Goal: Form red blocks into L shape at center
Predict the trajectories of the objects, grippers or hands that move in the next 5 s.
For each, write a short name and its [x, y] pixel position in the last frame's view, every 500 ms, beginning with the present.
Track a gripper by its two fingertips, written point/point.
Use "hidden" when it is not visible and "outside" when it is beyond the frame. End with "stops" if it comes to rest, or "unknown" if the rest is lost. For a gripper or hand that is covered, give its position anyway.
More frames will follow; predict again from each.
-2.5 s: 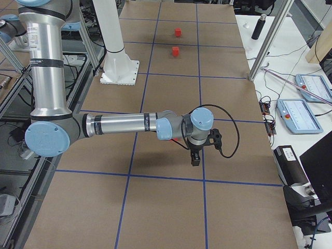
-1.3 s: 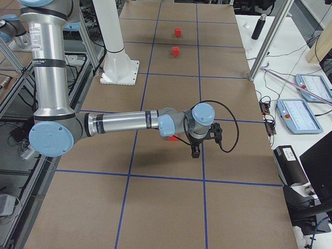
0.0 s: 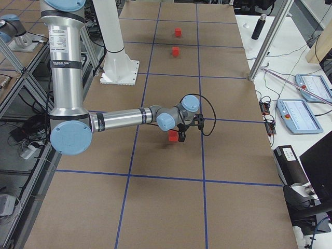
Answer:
red block: [173, 135] [173, 135] [173, 135] [174, 131] [177, 111] [179, 94] [178, 78] [177, 69] [177, 70] stops
robot's right gripper: [179, 126]/[180, 139] [177, 127]/[177, 140] [173, 128]/[173, 140] [172, 131]/[172, 139] [178, 114]/[177, 121] [178, 80]/[177, 86] [177, 66]/[175, 71] [177, 67]/[176, 71] [177, 69]/[176, 73] stops

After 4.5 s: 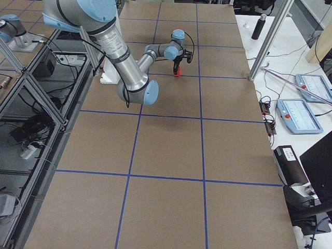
robot's left gripper: outside outside outside outside [187, 2]/[188, 3] [182, 23]/[182, 25] [174, 41]/[174, 46] [173, 44]/[172, 50] [173, 46]/[173, 52] [174, 48]/[174, 54] [175, 50]/[175, 55]
robot's right gripper: [177, 69]/[175, 74] [176, 70]/[175, 75] [177, 70]/[176, 76] [178, 64]/[177, 73] [181, 68]/[179, 78] [184, 82]/[184, 92] [186, 88]/[185, 99] stops

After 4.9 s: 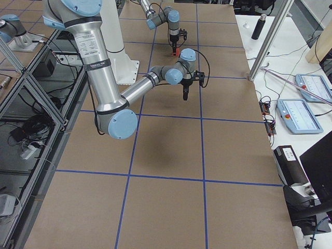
robot's left gripper: [174, 50]/[174, 55] [176, 50]/[176, 54] [184, 55]/[184, 58] [193, 65]/[192, 70] [190, 69]/[189, 74] [189, 70]/[188, 75] [187, 70]/[186, 75] stops

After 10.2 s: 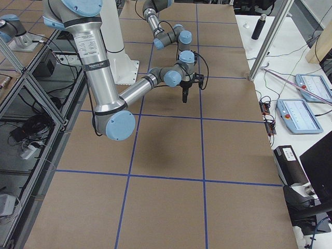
robot's left gripper: [181, 72]/[180, 77] [181, 69]/[180, 77] [182, 63]/[182, 70] [182, 44]/[181, 49] [181, 26]/[179, 31] [180, 22]/[180, 26] [180, 24]/[181, 28] [179, 26]/[180, 31] [178, 28]/[179, 33] stops

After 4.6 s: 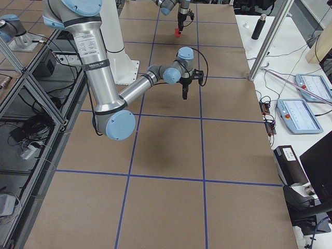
red block: [177, 32] [181, 35] [184, 37] hidden hidden hidden hidden hidden hidden hidden hidden
robot's left gripper: [178, 30]/[178, 34] [179, 31]/[180, 33] [183, 36]/[186, 39] [182, 52]/[187, 54] [185, 60]/[190, 62] [184, 64]/[190, 66] [182, 62]/[188, 64] [183, 62]/[188, 63] [183, 62]/[189, 63] [180, 64]/[186, 65] [178, 65]/[184, 66]

